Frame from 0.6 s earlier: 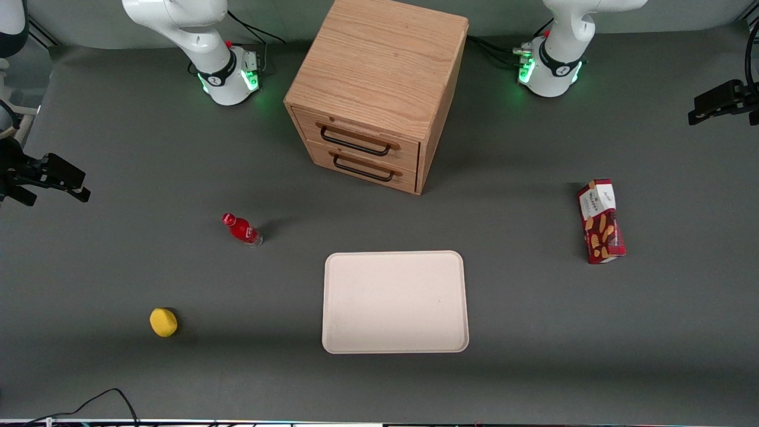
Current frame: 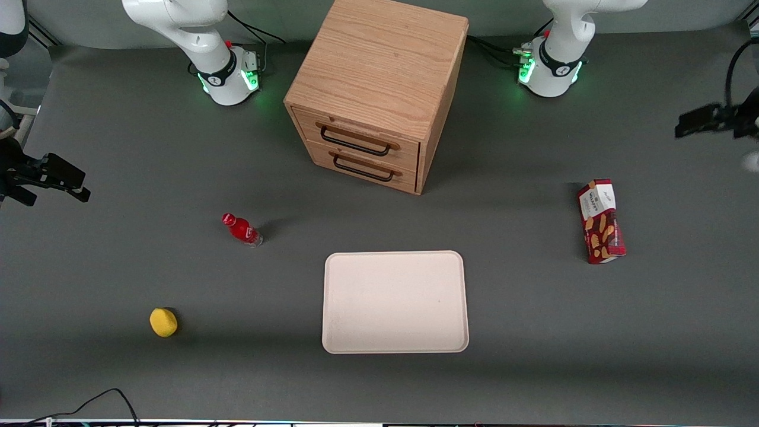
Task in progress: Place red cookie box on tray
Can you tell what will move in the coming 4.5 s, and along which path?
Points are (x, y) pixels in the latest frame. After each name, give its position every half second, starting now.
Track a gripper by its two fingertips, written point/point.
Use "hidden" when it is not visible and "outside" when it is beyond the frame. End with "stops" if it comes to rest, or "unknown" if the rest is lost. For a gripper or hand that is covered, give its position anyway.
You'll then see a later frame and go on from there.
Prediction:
red cookie box: (601, 222) (601, 222) (601, 222) (605, 222) (639, 213) (573, 241) (484, 277) (458, 299) stops
gripper: (676, 135)/(731, 135) (617, 203)/(656, 206) (596, 219)/(623, 221) (605, 223)/(608, 223) (636, 217)/(639, 217) (586, 203)/(590, 202) (475, 273)/(478, 273) (454, 302)/(463, 302) (472, 287)/(508, 285) (610, 200)/(660, 202)

